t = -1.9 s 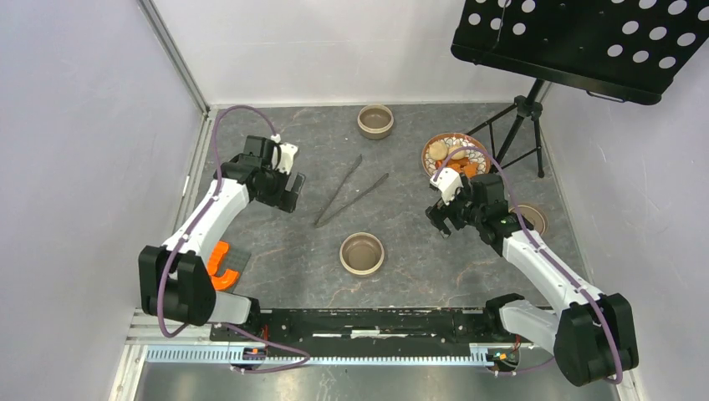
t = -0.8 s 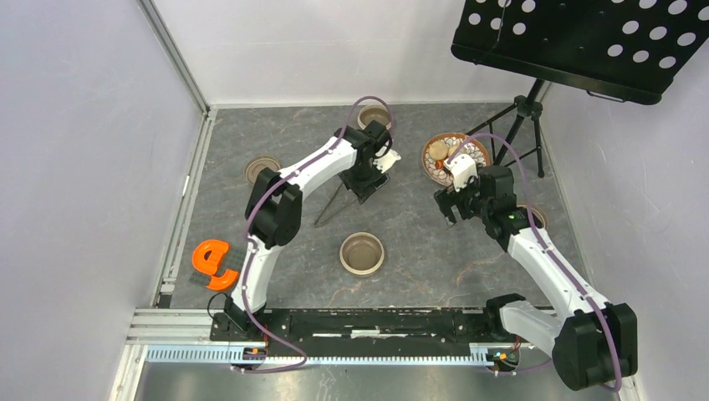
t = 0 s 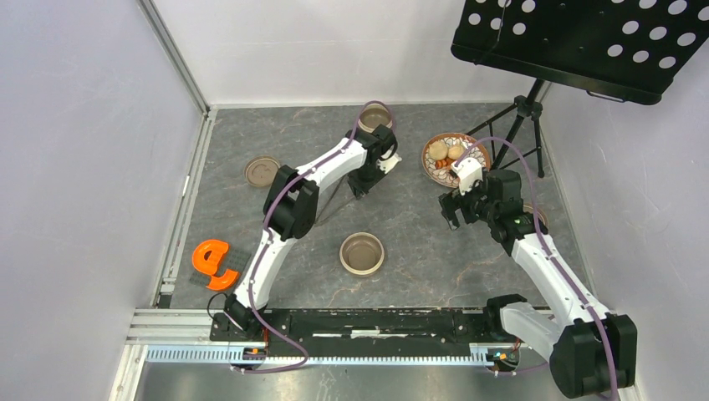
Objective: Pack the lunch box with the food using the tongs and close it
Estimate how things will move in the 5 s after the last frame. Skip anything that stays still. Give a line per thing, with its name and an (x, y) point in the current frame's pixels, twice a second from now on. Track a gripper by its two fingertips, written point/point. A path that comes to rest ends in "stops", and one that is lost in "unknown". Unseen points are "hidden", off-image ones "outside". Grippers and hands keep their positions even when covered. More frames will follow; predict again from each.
metal tongs: (343, 192) (334, 139) (339, 101) (345, 88) (350, 86) (354, 91) (355, 89) (355, 98) (360, 122) (383, 149) (421, 156)
robot's left gripper: (357, 196)/(358, 197) (356, 163)/(356, 163) (350, 99)/(350, 99) (353, 83)/(353, 83) (359, 81)/(359, 81) (361, 87)/(361, 87) (364, 87)/(364, 87) (361, 82)/(361, 87) (317, 81)/(328, 88) (290, 107)/(313, 113) (291, 117)/(314, 121)
robot's right gripper: (442, 212)/(467, 194) (424, 198)/(446, 182) (396, 170)/(413, 156) (370, 157)/(376, 144) (349, 140)/(348, 127) (344, 130)/(344, 121) (344, 118)/(344, 111) (342, 117)/(343, 114) (349, 135)/(352, 132) (376, 164)/(382, 159) (414, 171)/(422, 165)

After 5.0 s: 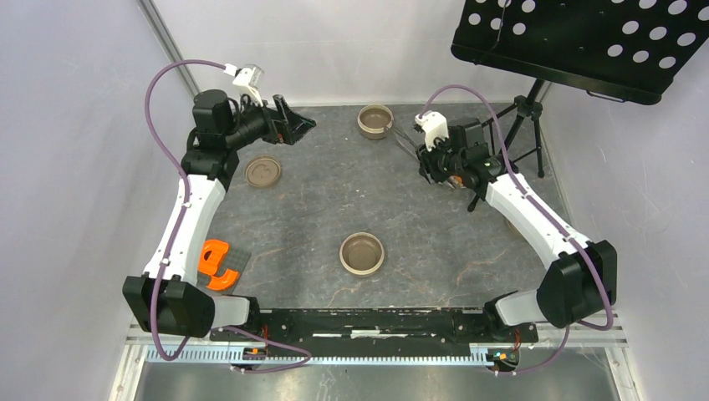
metal tongs: (422, 156) (454, 157) (462, 160) (464, 163) (464, 164) (465, 161) (466, 155) (448, 140) (410, 126) (402, 131) (401, 134)
round beige bun: hidden (438, 151) (438, 151) (438, 151) (438, 151) (437, 146) (439, 138) (420, 117) (382, 101) (374, 109) (375, 113)
robot's right gripper: (420, 171)/(428, 165) (455, 167)/(464, 164) (454, 171)/(463, 168) (456, 174)/(466, 171) (456, 176)/(465, 174) (456, 176)/(459, 176) (460, 171)/(464, 170) (436, 149)/(440, 149) (402, 134)/(405, 134) (396, 141)/(399, 141) (396, 143)/(399, 143)

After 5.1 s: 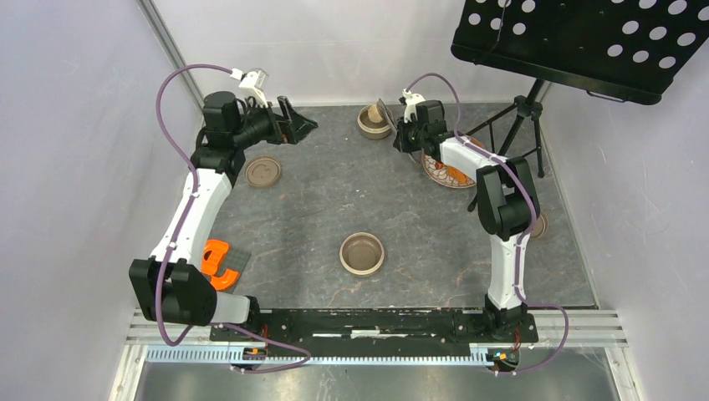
metal tongs: (401, 134) (402, 136) (402, 136) (403, 135) (404, 116) (434, 140) (466, 156) (472, 163) (472, 167) (471, 164) (471, 159)
round beige bun: hidden hidden hidden hidden hidden hidden (455, 152) (455, 152) (455, 152) (452, 146) (448, 139)
robot's right gripper: (396, 144)/(399, 143) (397, 146)/(400, 145) (398, 146)/(403, 145) (395, 143)/(404, 141) (398, 130)/(406, 127) (430, 152)/(440, 147) (467, 175)/(478, 170) (471, 182)/(482, 177) (469, 181)/(480, 177) (474, 182)/(479, 181) (470, 172)/(475, 171)

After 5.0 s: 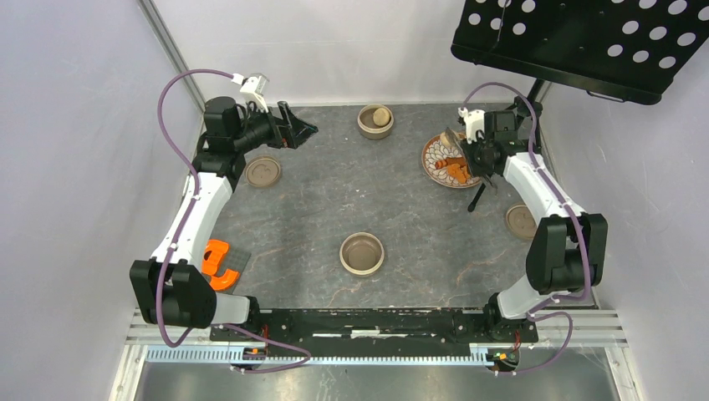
metal tongs: (471, 158) (421, 131) (400, 127) (398, 133) (398, 136) (398, 136) (401, 125) (420, 134) (449, 158) (473, 179) (474, 180)
round beige bun: (448, 138) (388, 106) (370, 106) (369, 114) (370, 117) stops
robot's right gripper: (469, 170)/(474, 169) (421, 137)/(424, 135) (400, 139)/(403, 136) (398, 144)/(401, 142) (397, 146)/(401, 144) (395, 149)/(402, 143) (397, 134)/(407, 126) (420, 153)/(431, 143) (461, 179)/(473, 169) (477, 198)/(488, 190) (477, 202)/(489, 194)

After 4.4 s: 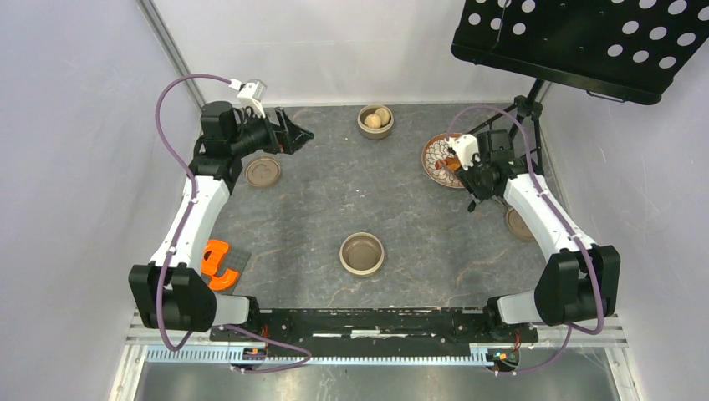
metal tongs: (473, 178) (473, 180) (474, 181) (474, 180) (458, 179) (401, 210) (394, 248) (395, 239) (395, 235) (395, 232) (397, 225)
orange fried food piece: (456, 171) (456, 169) (456, 168) (454, 165) (429, 162) (369, 210) (363, 256) (364, 245) (364, 241) (364, 236) (364, 233)
robot's right gripper: (475, 196)/(486, 188) (477, 200)/(488, 193) (475, 200)/(487, 192) (477, 194)/(483, 190) (461, 187)/(467, 182) (418, 219)/(419, 211) (412, 251)/(411, 242) (411, 241)/(410, 233) (410, 233)/(409, 225) stops

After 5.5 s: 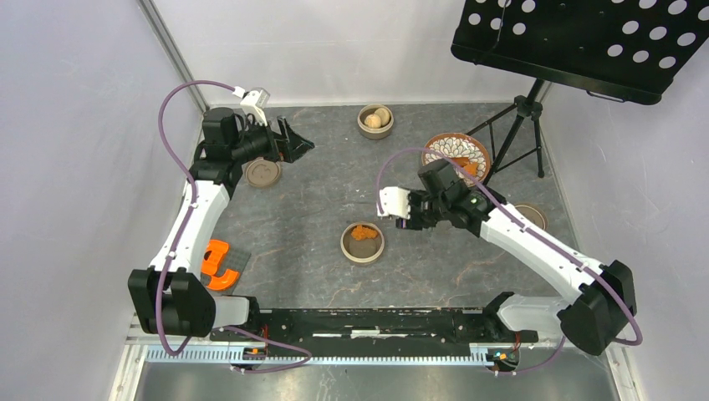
metal tongs: (401, 213) (447, 193) (468, 191) (464, 186) (462, 182) (463, 184) (464, 186) (465, 185) (468, 183) (451, 180) (413, 198)
orange fried food piece: (470, 170) hidden hidden hidden hidden hidden hidden hidden hidden (437, 152) (381, 184)
robot's right gripper: (407, 222)/(408, 206) (450, 186)/(462, 176) (460, 203)/(471, 201) (460, 194)/(474, 193) (462, 191)/(478, 191) (457, 195)/(474, 196) (458, 198)/(474, 200) (459, 196)/(470, 197) (461, 191)/(471, 192) (446, 185)/(455, 183) (420, 201)/(424, 194)

